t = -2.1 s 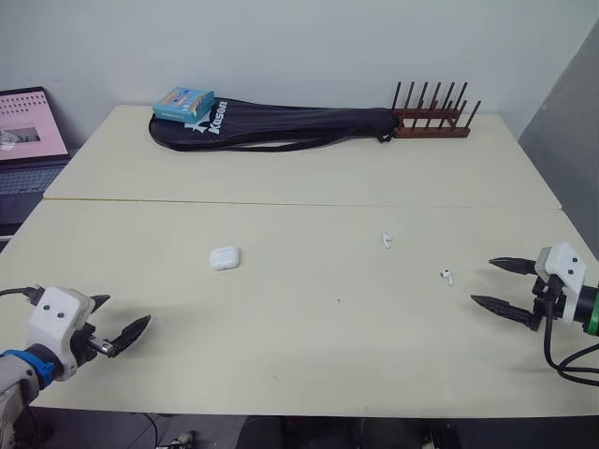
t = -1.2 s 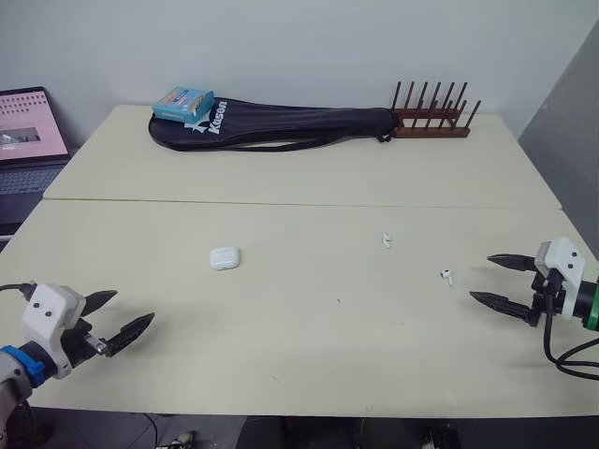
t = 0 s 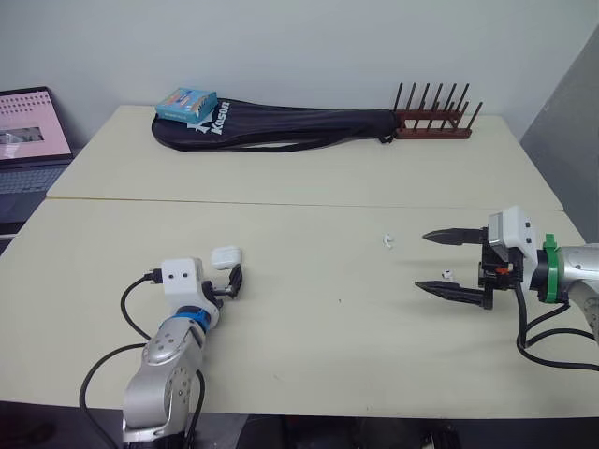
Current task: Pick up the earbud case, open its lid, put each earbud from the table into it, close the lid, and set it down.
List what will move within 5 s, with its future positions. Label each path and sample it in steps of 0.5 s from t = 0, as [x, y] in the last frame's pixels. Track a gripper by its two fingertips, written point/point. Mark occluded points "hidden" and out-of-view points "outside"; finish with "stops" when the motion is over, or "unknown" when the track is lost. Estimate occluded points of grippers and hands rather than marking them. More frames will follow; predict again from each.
white earbud case: [225, 258] [232, 256] [245, 261] [308, 286] [345, 302] [349, 299] [353, 294] [371, 288] [363, 291] [354, 295] [346, 300]
white earbud: [388, 241] [392, 243] [395, 244] [400, 246] [395, 244] [393, 243] [391, 242] [391, 241] hidden hidden hidden
white earbud: [447, 277] [452, 279] [454, 281] [460, 283] hidden hidden hidden hidden hidden hidden hidden
left gripper: [199, 267]/[239, 265] [212, 256]/[247, 254] [230, 258]/[261, 261] [300, 273]/[320, 297] [343, 281]/[350, 323] [350, 278]/[355, 322] [347, 276]/[353, 319] [328, 279]/[338, 322] [346, 270]/[356, 315] [342, 279]/[350, 314] [337, 288]/[345, 313]
right gripper: [422, 237]/[415, 283] [416, 236]/[410, 284] [413, 239]/[407, 287] [393, 258]/[386, 300] [355, 291]/[342, 319] [354, 294]/[339, 314] [358, 294]/[346, 310] [373, 281]/[368, 301] [366, 282]/[361, 303] [370, 275]/[368, 305] [373, 269]/[375, 306]

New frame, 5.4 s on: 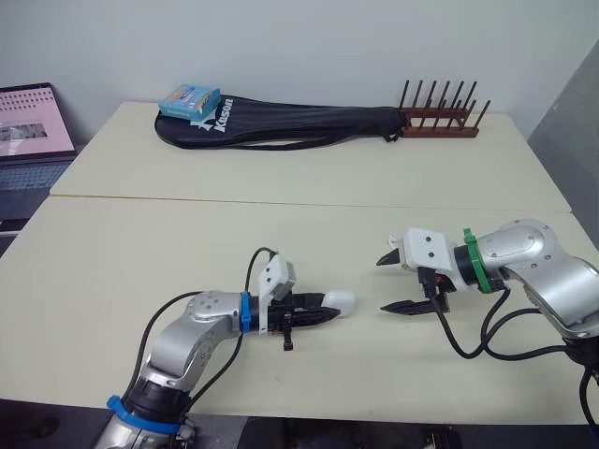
white earbud case: [339, 303] [343, 300] [347, 297] [347, 292] [338, 272] [311, 251] [305, 250] [302, 250] [303, 251] [304, 255] [304, 261]
white earbud: [391, 241] hidden hidden hidden hidden [392, 243] [390, 243] [391, 243] [392, 243] [409, 265] [438, 300]
left gripper: [333, 296]/[341, 311] [337, 292]/[345, 308] [341, 289]/[349, 305] [338, 290]/[347, 306] [330, 274]/[341, 286] [307, 253]/[319, 263] [300, 253]/[312, 262] [298, 254]/[310, 262] [298, 255]/[310, 263] [299, 259]/[311, 267] [299, 264]/[311, 273]
right gripper: [376, 264]/[380, 308] [361, 261]/[365, 305] [346, 257]/[349, 302] [356, 245]/[357, 291] [398, 248]/[394, 292] [486, 267]/[467, 305] [483, 261]/[464, 300] [431, 242]/[408, 270] [395, 233]/[372, 248] [407, 258]/[393, 269] [429, 295]/[428, 307]

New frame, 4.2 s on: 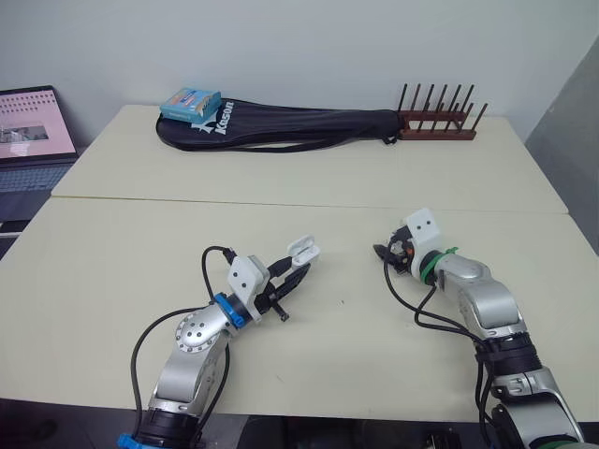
white earbud case: [303, 252] [304, 257] [304, 263] [299, 264] [293, 264] [290, 266] [296, 272] [303, 273] [306, 268] [308, 253] [314, 242]
white earbud: [391, 243] [421, 279] [450, 314] [458, 320] [466, 326] [473, 331] [473, 331] [471, 332] [460, 317] [392, 244] [344, 227]
left gripper: [299, 255]/[311, 264] [299, 261]/[311, 269] [299, 267]/[312, 275] [294, 267]/[306, 276] [288, 268]/[300, 276] [285, 270]/[297, 278] [291, 275]/[303, 285] [297, 276]/[310, 285] [300, 271]/[312, 280] [303, 257]/[315, 265] [308, 246]/[321, 256]
right gripper: [393, 235]/[373, 246] [416, 273]/[407, 284] [438, 311]/[442, 323] [449, 310]/[453, 330] [460, 310]/[464, 337] [468, 310]/[472, 342] [465, 312]/[468, 342] [463, 324]/[465, 340] [453, 312]/[454, 323] [388, 239]/[385, 249] [342, 221]/[336, 231]

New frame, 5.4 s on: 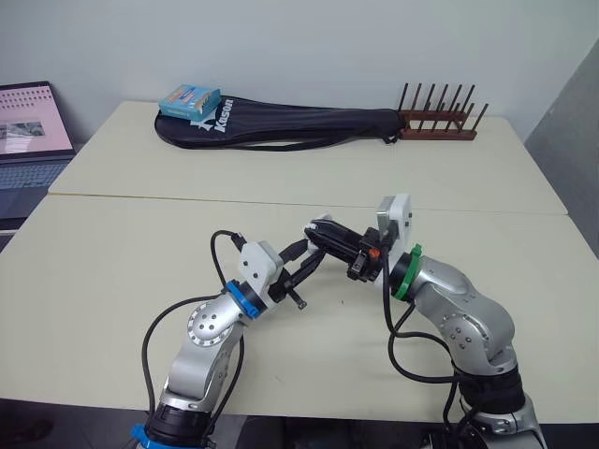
white earbud case: [320, 234] [318, 233] [316, 234] [317, 238] [317, 242] [316, 244] [318, 242] [319, 245] [316, 252] [313, 257] [313, 259]
white earbud: [313, 227] [314, 233] [314, 239] [314, 243] [314, 247] [312, 249] [315, 248] [315, 251] [312, 257] [309, 263] [309, 264]
white earbud: hidden hidden [451, 280] [452, 280] [453, 281] [454, 281] [453, 281] [458, 289] [472, 323] [488, 343] [497, 350]
left gripper: [314, 238]/[326, 250] [313, 238]/[325, 250] [312, 239]/[324, 250] [312, 242]/[324, 252] [312, 245]/[324, 255] [311, 246]/[323, 256] [314, 245]/[326, 254] [313, 248]/[325, 258] [310, 255]/[323, 264] [307, 260]/[320, 269] [307, 261]/[320, 271]
right gripper: [311, 221]/[304, 230] [314, 226]/[305, 238] [317, 229]/[302, 249] [396, 255]/[376, 279] [476, 280]/[449, 310] [514, 297]/[484, 327] [464, 265]/[433, 285] [463, 276]/[439, 288] [464, 317]/[460, 329] [474, 340]/[480, 352] [479, 335]/[493, 363]

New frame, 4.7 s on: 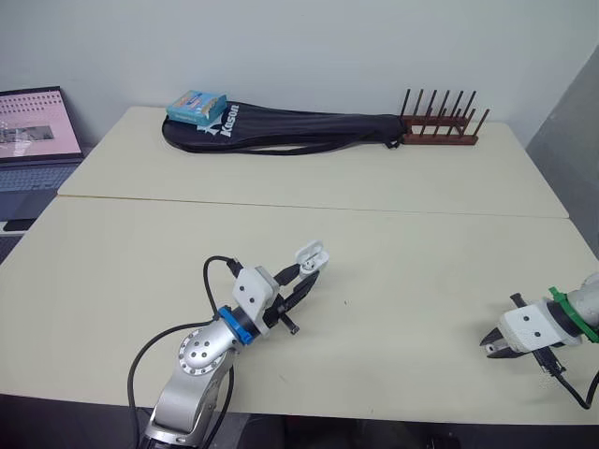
white earbud case: [312, 259] [314, 258] [318, 260] [318, 260] [319, 257] [331, 243] [335, 237] [334, 237] [353, 256] [379, 286] [380, 301]
white earbud: [308, 265] [310, 264] [314, 266] [314, 266] [315, 263] [327, 249] [331, 243] [331, 243] [348, 261] [371, 285] hidden
white earbud: [495, 347] [499, 352] [497, 352] [496, 352] [478, 324] [382, 253] [343, 228] [343, 233] [362, 257] [387, 284] hidden
left gripper: [306, 262]/[319, 271] [308, 261]/[321, 270] [313, 264]/[325, 273] [313, 264]/[325, 273] [314, 259]/[327, 268] [324, 246]/[339, 255] [328, 240]/[343, 250] [328, 240]/[342, 250] [345, 258]/[358, 271] [369, 285]/[380, 302] [372, 294]/[381, 311]
right gripper: [480, 344]/[487, 356] [478, 329]/[498, 368] [490, 332]/[497, 364] [490, 347]/[490, 358] [475, 318]/[474, 328] [379, 244]/[374, 255] [343, 216]/[335, 233] [346, 218]/[336, 246] [370, 235]/[363, 255] [396, 262]/[397, 266] [387, 290]/[388, 293]

